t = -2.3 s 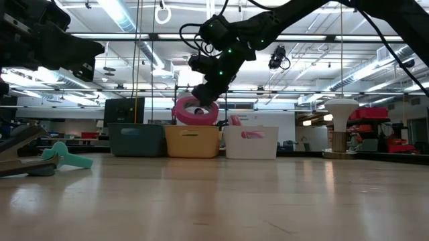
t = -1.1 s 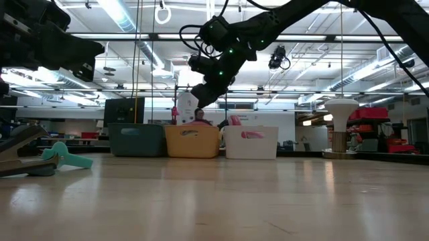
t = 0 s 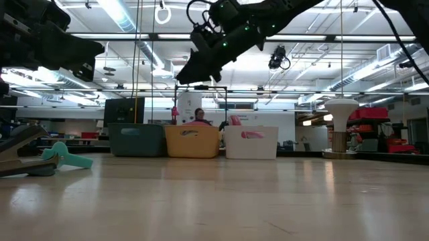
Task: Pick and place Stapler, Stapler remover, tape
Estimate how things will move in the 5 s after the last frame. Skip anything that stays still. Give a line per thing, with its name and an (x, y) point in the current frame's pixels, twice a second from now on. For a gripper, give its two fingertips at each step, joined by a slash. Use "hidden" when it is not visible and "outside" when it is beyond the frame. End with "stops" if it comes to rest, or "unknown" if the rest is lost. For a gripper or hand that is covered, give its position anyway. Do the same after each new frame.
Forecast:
robot's right gripper: (177, 81)/(181, 84) (202, 84)/(202, 84) (239, 78)/(239, 78) (278, 80)/(278, 80) (308, 77)/(308, 77) (325, 67)/(325, 68) (334, 64)/(334, 64) (340, 71)/(340, 71) (340, 67)/(340, 68) stops

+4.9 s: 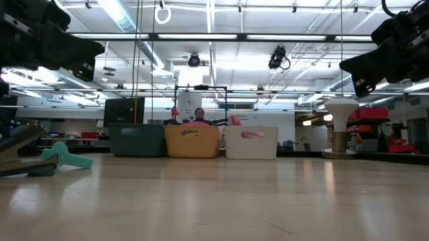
robot's left gripper: (101, 48)/(99, 47) outside outside outside outside (146, 25)/(146, 22) (119, 77)/(119, 73) (95, 111)/(98, 97) (74, 135)/(74, 125) (52, 148)/(51, 141) (69, 150)/(67, 145)

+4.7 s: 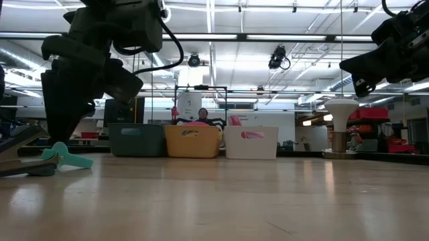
teal staple remover: (66, 157) (66, 157) (64, 157) (80, 145) (120, 116) (141, 106) hidden hidden hidden hidden hidden
robot's left gripper: (59, 148)/(57, 142) (63, 155)/(61, 151) (54, 152)/(53, 149) (55, 144)/(55, 143) (114, 102)/(114, 102) (139, 103)/(139, 103) (139, 105)/(140, 105) (138, 105)/(146, 102) (144, 95)/(153, 88) (132, 85)/(137, 75) (120, 74)/(117, 64)

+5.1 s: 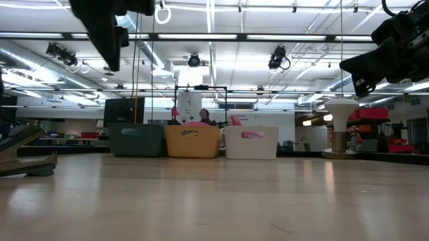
black and silver stapler: (19, 153) (19, 153) (19, 153) (19, 153) (19, 153) (18, 153) (15, 152) (20, 150) (74, 133) (135, 106) (138, 119)
robot's left gripper: (114, 69)/(109, 56) (68, 84)/(53, 67) (24, 103)/outside (22, 131)/outside (20, 134)/outside (11, 130)/(1, 126) (1, 127)/(0, 127) (16, 120)/(16, 120) (68, 104)/(68, 104) (132, 84)/(132, 84) (151, 79)/(151, 79)

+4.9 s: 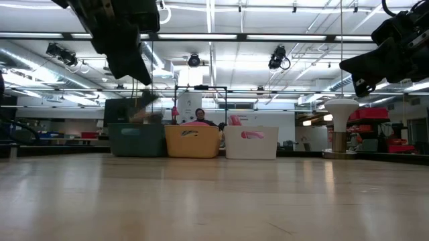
black and silver stapler: (141, 110) (125, 157) (125, 157) (125, 157) (125, 157) (125, 157) (125, 157) (131, 152) (147, 140) (163, 128) (169, 105)
robot's left gripper: (149, 80)/(149, 80) (161, 73)/(161, 72) (156, 74)/(155, 68) (152, 98)/(147, 79) (144, 120)/(126, 105) (138, 145)/(116, 137) (136, 148)/(115, 144) (131, 149)/(115, 146) (130, 148)/(121, 146) (156, 125)/(153, 124) (167, 94)/(168, 93)

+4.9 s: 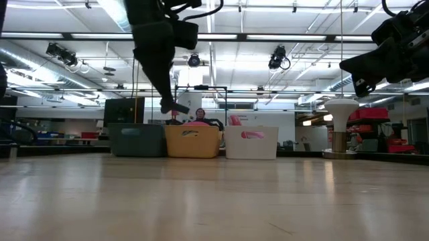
black and silver stapler: (173, 106) (156, 101) (153, 103) (153, 113) (152, 123) hidden hidden hidden hidden hidden hidden
robot's left gripper: (168, 99)/(169, 97) (153, 90)/(154, 91) (147, 97)/(149, 98) (151, 106)/(154, 106) (151, 119)/(154, 119) (145, 119)/(154, 119) (132, 97)/(140, 95) (142, 80)/(144, 69) (151, 63)/(138, 44) (125, 69)/(93, 43) (40, 36)/outside

